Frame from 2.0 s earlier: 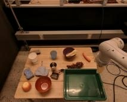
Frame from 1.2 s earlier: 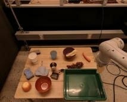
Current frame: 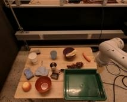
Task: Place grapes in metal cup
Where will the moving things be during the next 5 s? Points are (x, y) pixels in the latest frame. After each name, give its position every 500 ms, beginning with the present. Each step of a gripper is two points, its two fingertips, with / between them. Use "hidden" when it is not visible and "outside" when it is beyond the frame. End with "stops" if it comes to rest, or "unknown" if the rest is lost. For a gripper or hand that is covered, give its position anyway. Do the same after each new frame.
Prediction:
robot's right gripper: (98, 72)/(95, 61) (92, 66)/(87, 55) (85, 58)/(79, 48) (83, 57)/(77, 47) (83, 57)/(77, 47) (82, 60)/(76, 51) (82, 61)/(77, 52) (82, 61)/(76, 53) (81, 63)/(75, 56) (81, 63)/(75, 56) (81, 64)/(75, 57)

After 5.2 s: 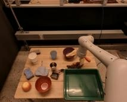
bunch of red grapes: (76, 65) (75, 65) (75, 65) (74, 65) (75, 65) (76, 64) (80, 60) (78, 58) (77, 56) (74, 54) (70, 52)
robot's right gripper: (81, 65)/(74, 58) (80, 66)/(74, 59) (80, 67)/(75, 60) (80, 67)/(75, 62) (77, 64)/(77, 64) (79, 62)/(78, 61) (81, 58)/(81, 58) (82, 55)/(82, 55) (79, 53)/(79, 53) (76, 51)/(75, 50) (72, 49)/(72, 49)

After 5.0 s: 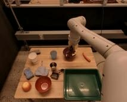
bunch of red grapes: (70, 52) (66, 53) (63, 54) (61, 54) (59, 54) (58, 55) (56, 56) (56, 57) (55, 58) (55, 59) (55, 60)
robot's right gripper: (72, 49)/(72, 49) (68, 50)/(68, 49) (65, 50)/(64, 50) (62, 51)/(62, 51) (61, 51)/(60, 51) (59, 52)/(59, 51) (57, 52)/(57, 52) (56, 54)/(55, 53) (56, 55)/(55, 54) (56, 56)/(55, 56) (56, 57)/(55, 57)

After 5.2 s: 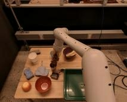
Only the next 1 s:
robot's right gripper: (56, 57)/(55, 57) (57, 60)/(52, 57) (60, 60)/(50, 55)

